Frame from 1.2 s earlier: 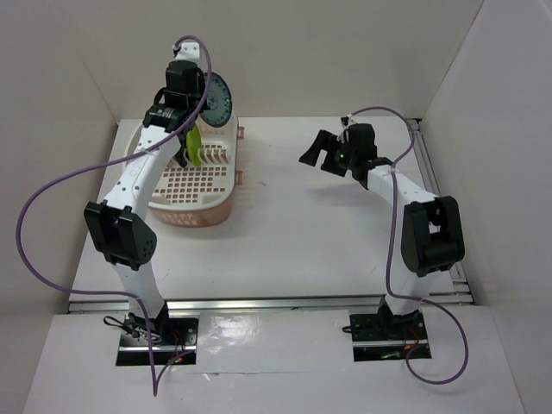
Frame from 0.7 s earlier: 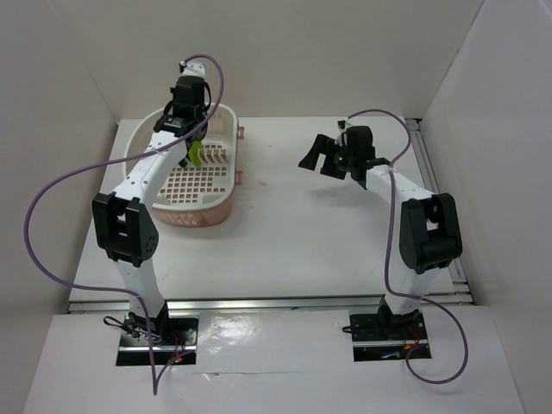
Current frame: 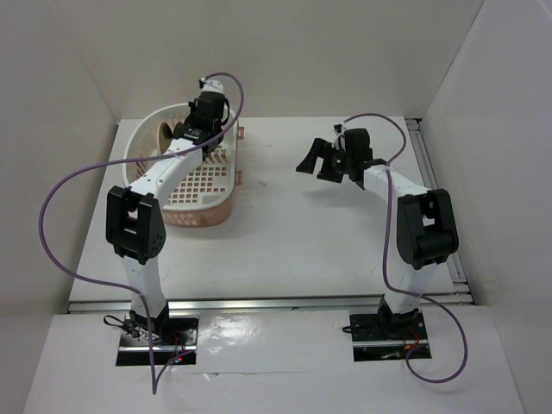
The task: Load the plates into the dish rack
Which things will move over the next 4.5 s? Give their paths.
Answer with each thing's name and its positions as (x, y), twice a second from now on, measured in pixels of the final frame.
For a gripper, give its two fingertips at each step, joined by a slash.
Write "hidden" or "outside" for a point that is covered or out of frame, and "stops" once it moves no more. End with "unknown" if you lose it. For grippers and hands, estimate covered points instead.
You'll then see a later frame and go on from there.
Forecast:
robot's left gripper: (194, 123)/(194, 123) (203, 133)/(203, 133) (202, 132)/(202, 132) (203, 135)/(203, 135) (204, 138)/(207, 138) (201, 140)/(214, 142) (198, 137)/(218, 140) (193, 122)/(221, 124) (183, 127)/(219, 125) (146, 205)/(181, 201)
robot's right gripper: (298, 169)/(317, 176) (297, 169)/(316, 176) (296, 169)/(316, 176) (296, 169)/(315, 176) (296, 169)/(315, 176) (295, 171)/(313, 177) (294, 173)/(312, 180) (295, 173)/(313, 180) (303, 135)/(331, 136) (340, 187)/(375, 187)

